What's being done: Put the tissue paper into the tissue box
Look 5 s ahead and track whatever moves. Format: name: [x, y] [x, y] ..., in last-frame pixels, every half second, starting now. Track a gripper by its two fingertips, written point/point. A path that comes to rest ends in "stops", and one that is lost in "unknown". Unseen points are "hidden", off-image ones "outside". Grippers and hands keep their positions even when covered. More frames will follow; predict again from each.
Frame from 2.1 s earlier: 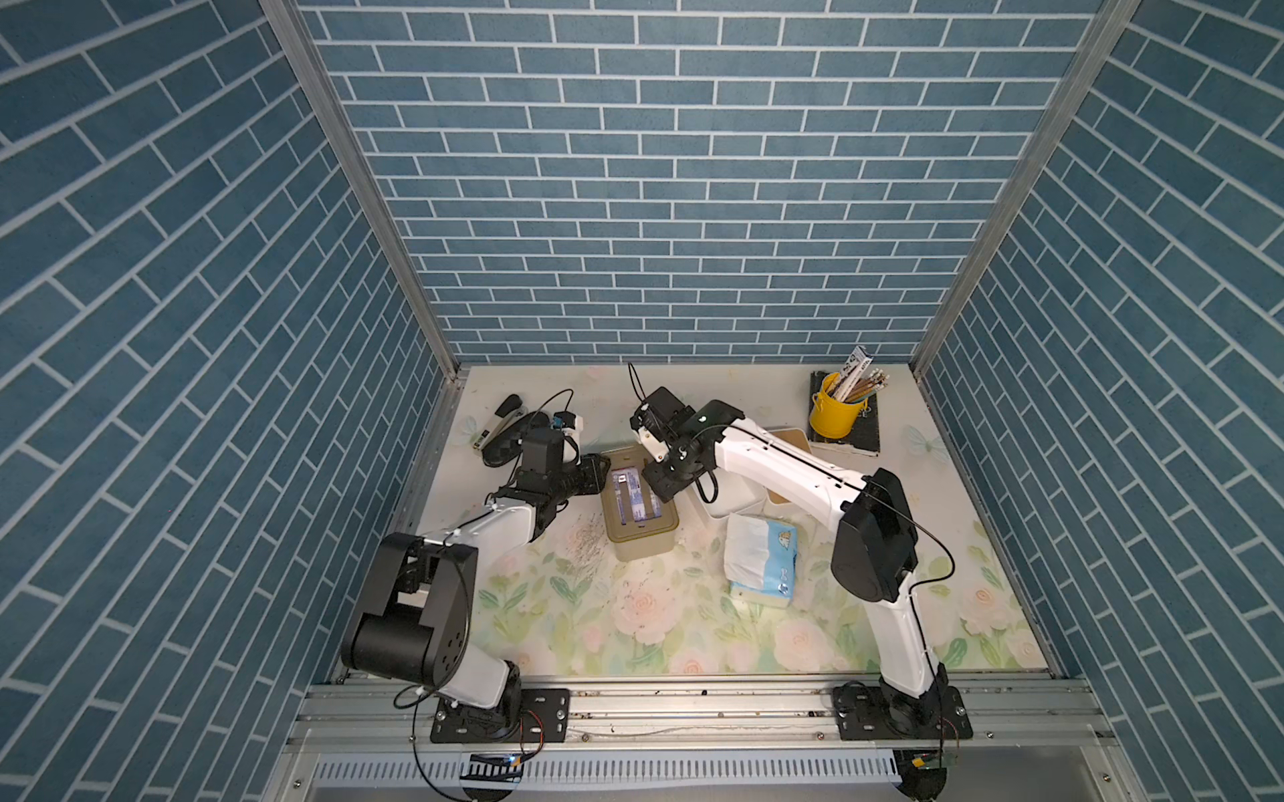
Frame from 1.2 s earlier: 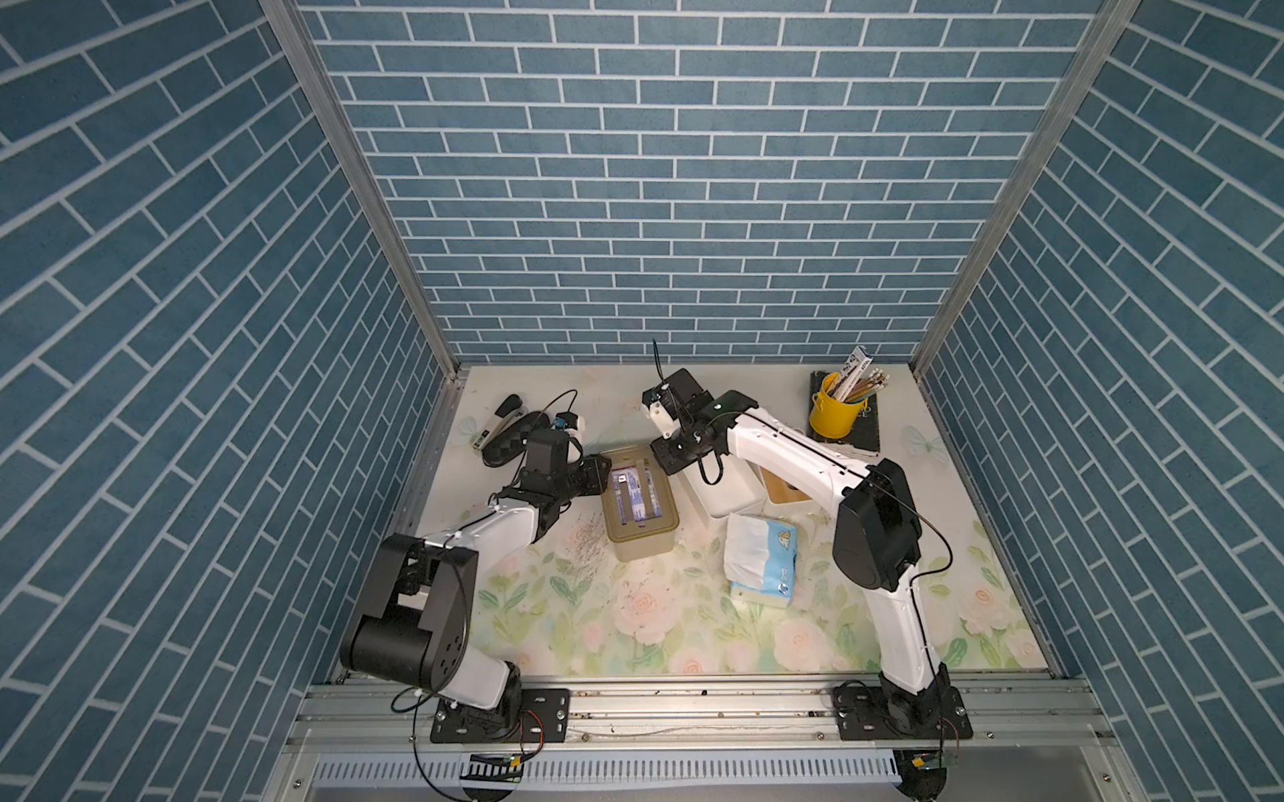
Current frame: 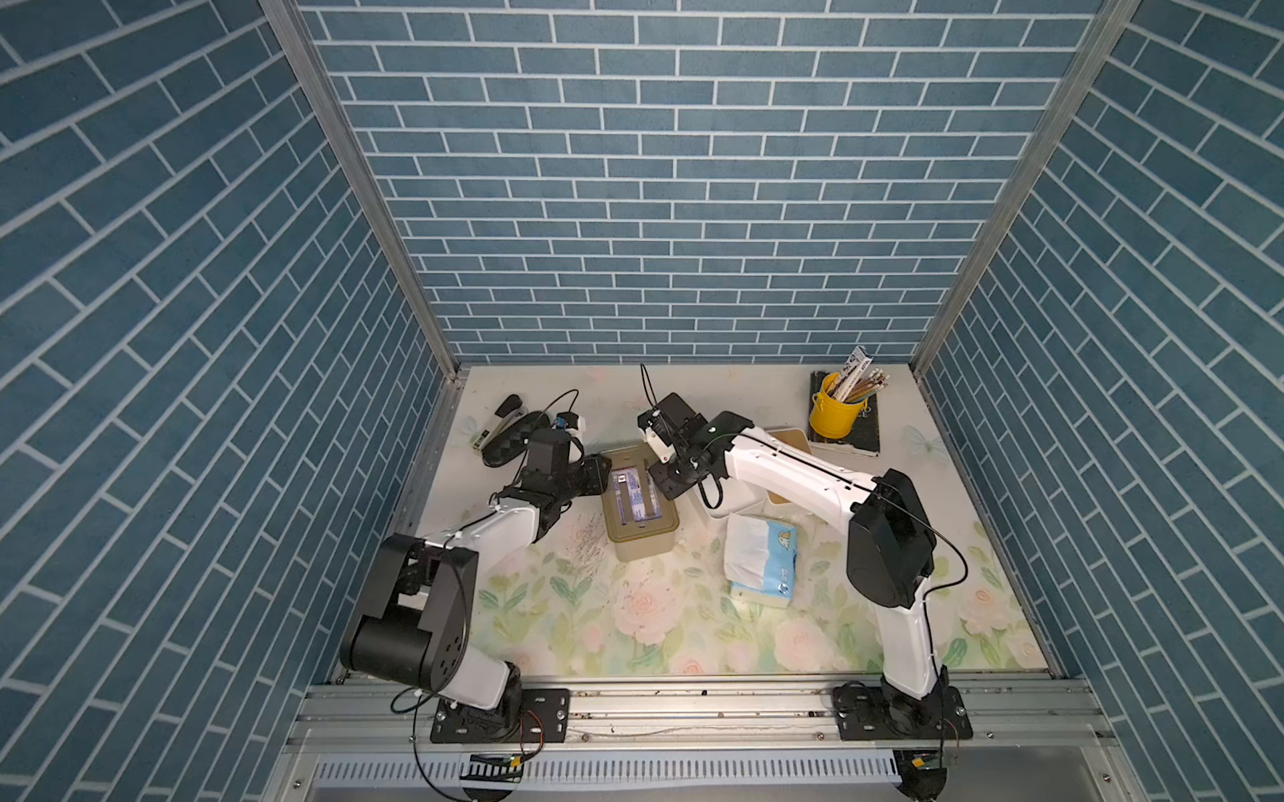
robot's left gripper: [594, 467]/[611, 465] [594, 467]/[611, 465] [594, 467]/[611, 465] [594, 466]/[611, 465] [591, 465]/[609, 463] [588, 476]/[612, 474] [581, 461]/[623, 456] [568, 499]/[593, 495] [573, 500]/[595, 497] [579, 495]/[599, 492] [582, 492]/[602, 489]

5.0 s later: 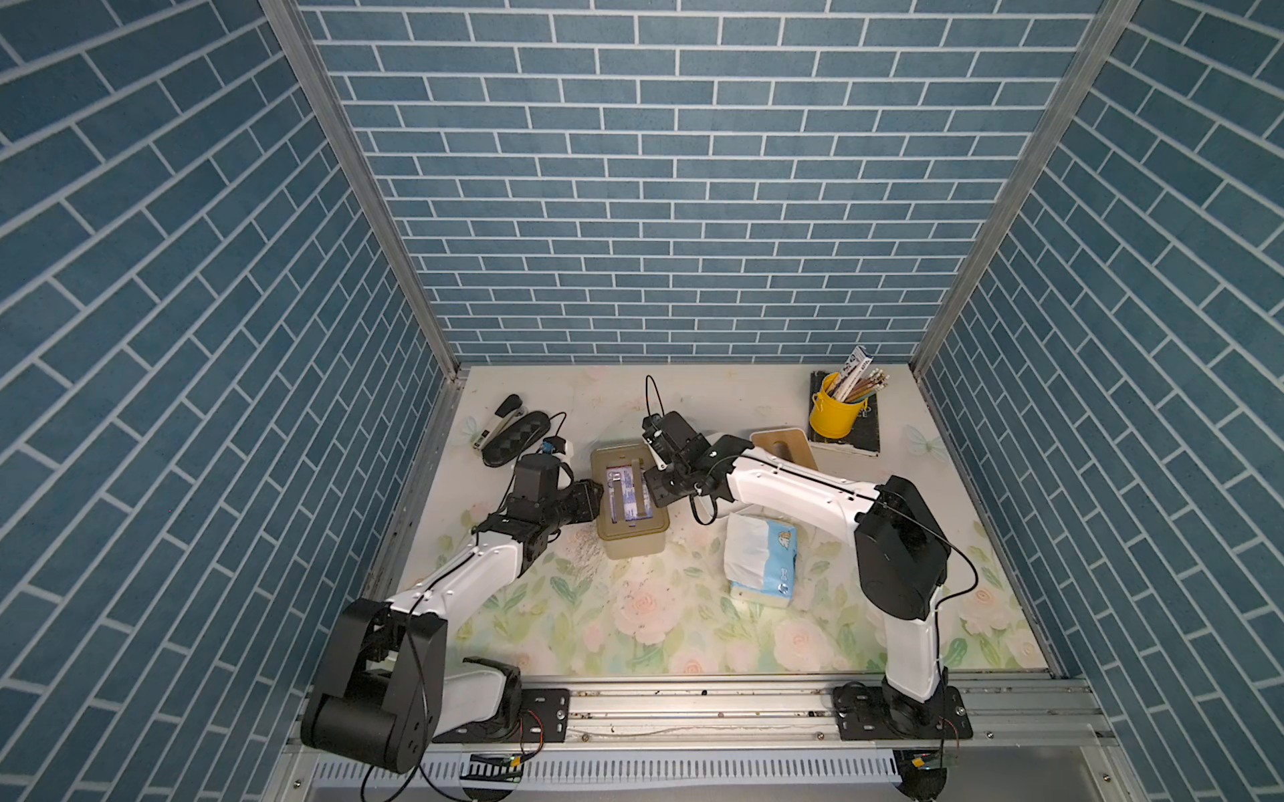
robot's right gripper: [655, 488]/[662, 485] [657, 489]/[665, 486] [662, 491]/[669, 487] [659, 493]/[679, 484] [659, 468]/[684, 460] [658, 440]/[674, 434] [661, 448]/[671, 444] [663, 464]/[680, 459] [661, 477]/[675, 473] [660, 484]/[671, 480] [656, 482]/[666, 479]

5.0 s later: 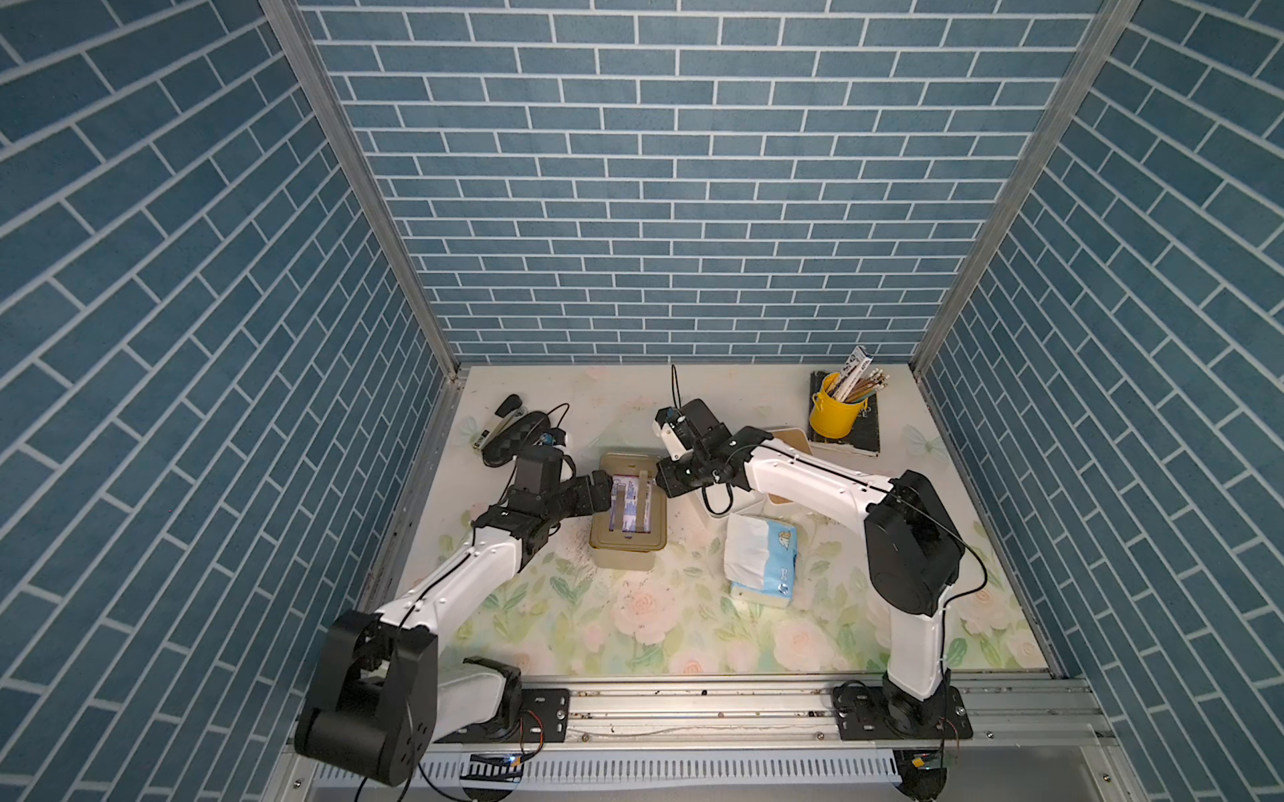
olive-brown tissue box with lid: [628, 509] [630, 509] [622, 510] [620, 511] [620, 508] [622, 498] [630, 487] [630, 487] [628, 487] [623, 486] [617, 486]
robot's right gripper: [656, 482]/[666, 479] [654, 481]/[664, 478] [649, 488]/[659, 484] [649, 491]/[660, 487] [647, 487]/[658, 483] [646, 466]/[656, 463] [641, 453]/[656, 448] [665, 470]/[677, 465] [658, 493]/[668, 488] [654, 493]/[662, 489] [646, 491]/[653, 487]

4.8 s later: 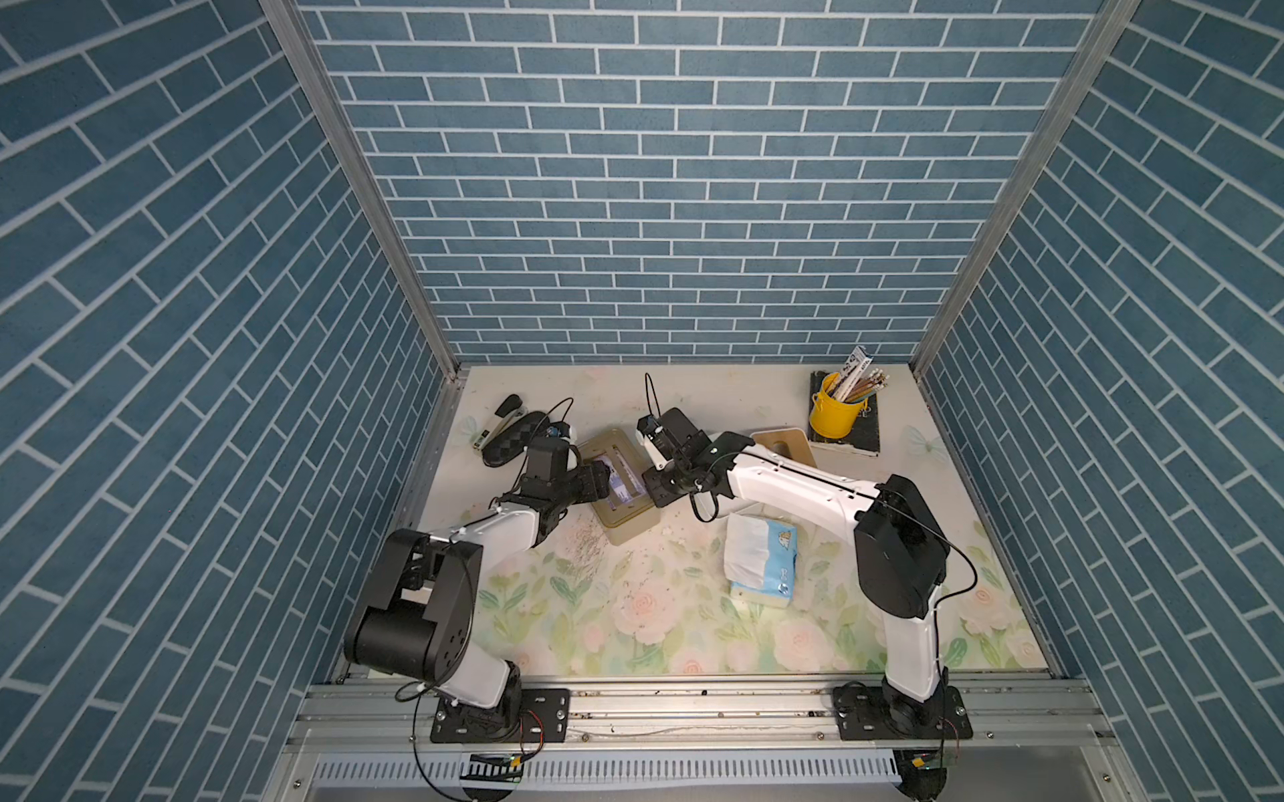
robot's left gripper: [576, 477]/[610, 471] [543, 453]/[579, 443] [523, 466]/[553, 453] [539, 469]/[567, 458] [543, 461]/[569, 452] [577, 447]/[604, 443] [592, 445]/[620, 444] stops
robot's right gripper: [648, 490]/[656, 486] [640, 492]/[648, 488] [641, 491]/[648, 488] [641, 491]/[649, 488] [646, 496]/[654, 492] [657, 506]/[666, 501] [667, 467]/[685, 460] [658, 425]/[672, 420] [657, 442]/[664, 440] stops

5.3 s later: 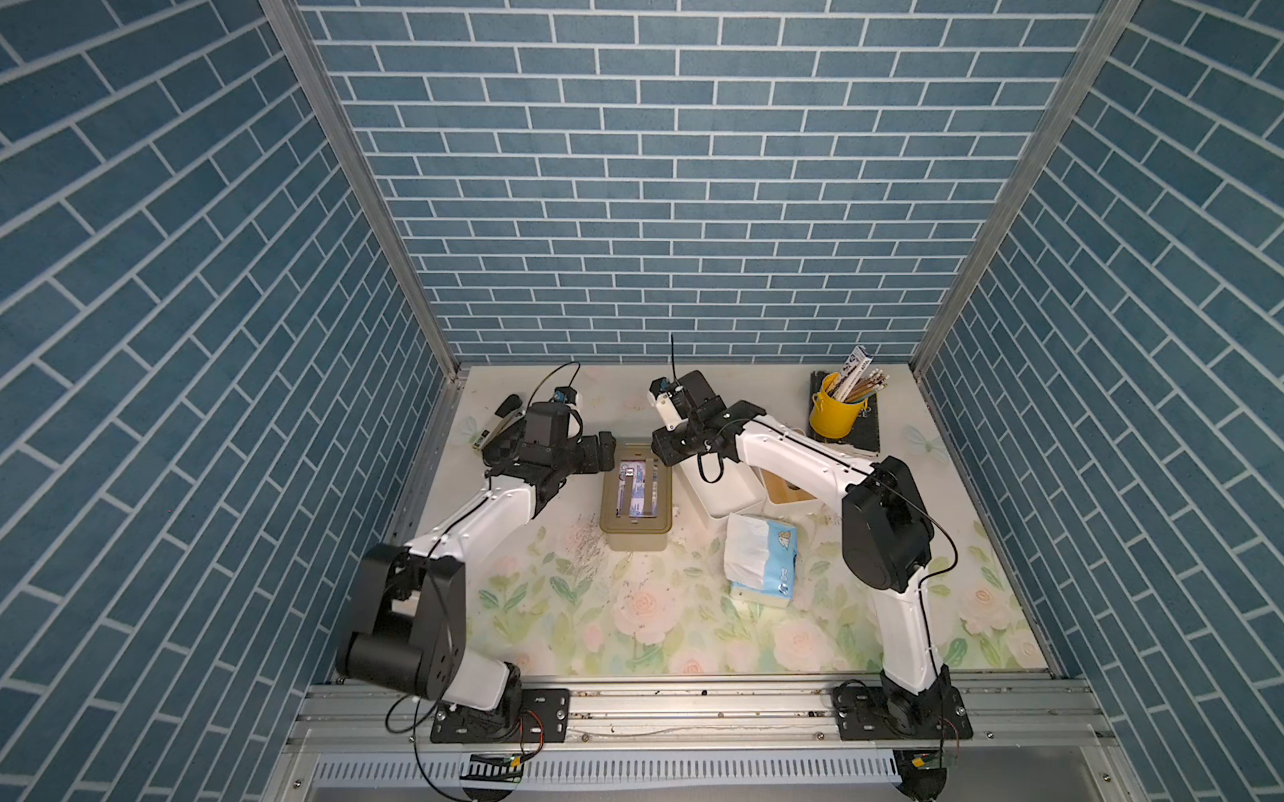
olive-brown tissue box with lid: [636, 493] [636, 493] [640, 495] [640, 495] [638, 494] [630, 490] [609, 489] [596, 491] stops
robot's left gripper: [573, 444]/[615, 442] [562, 516]/[598, 510] [572, 494]/[606, 488] [582, 488]/[613, 482] [579, 488]/[610, 482] [574, 486]/[603, 480] [550, 447]/[589, 438] [597, 449]/[634, 444] [671, 475]/[706, 475] [680, 473]/[714, 473] [666, 474]/[700, 475]
robot's right gripper: [653, 447]/[667, 441] [663, 453]/[682, 445] [667, 495]/[687, 487] [666, 494]/[678, 490] [663, 490]/[671, 487] [657, 487]/[664, 485] [627, 479]/[637, 477] [662, 468]/[687, 463] [755, 541]/[784, 538] [773, 582]/[804, 582] [771, 580]/[790, 581]

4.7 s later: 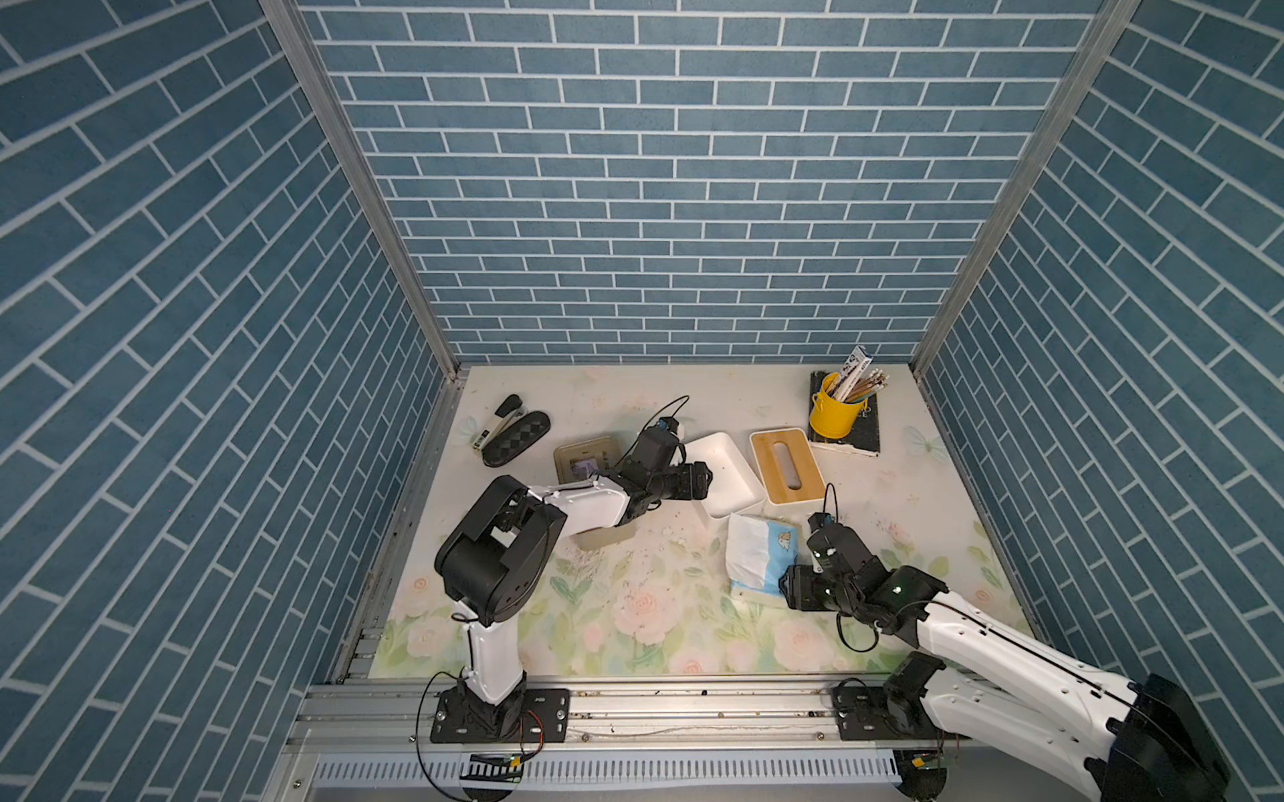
blue and white tissue pack: [760, 559] [748, 558] [734, 537] [724, 483] [715, 472] [709, 477] [705, 484] stops
robot's left gripper: [677, 475]/[711, 476] [660, 471]/[695, 472] [643, 455]/[680, 457] [635, 449]/[673, 451] [636, 453]/[674, 455] [640, 458]/[677, 461] stops
robot's right gripper: [778, 583]/[806, 585] [765, 578]/[771, 578] [763, 557]/[765, 557] [755, 498]/[758, 497] [746, 472]/[748, 472] [734, 481]/[735, 481] [724, 495]/[726, 495] [722, 487]/[727, 487] [718, 485]/[735, 484] [773, 448]/[803, 446] [794, 461]/[834, 460]

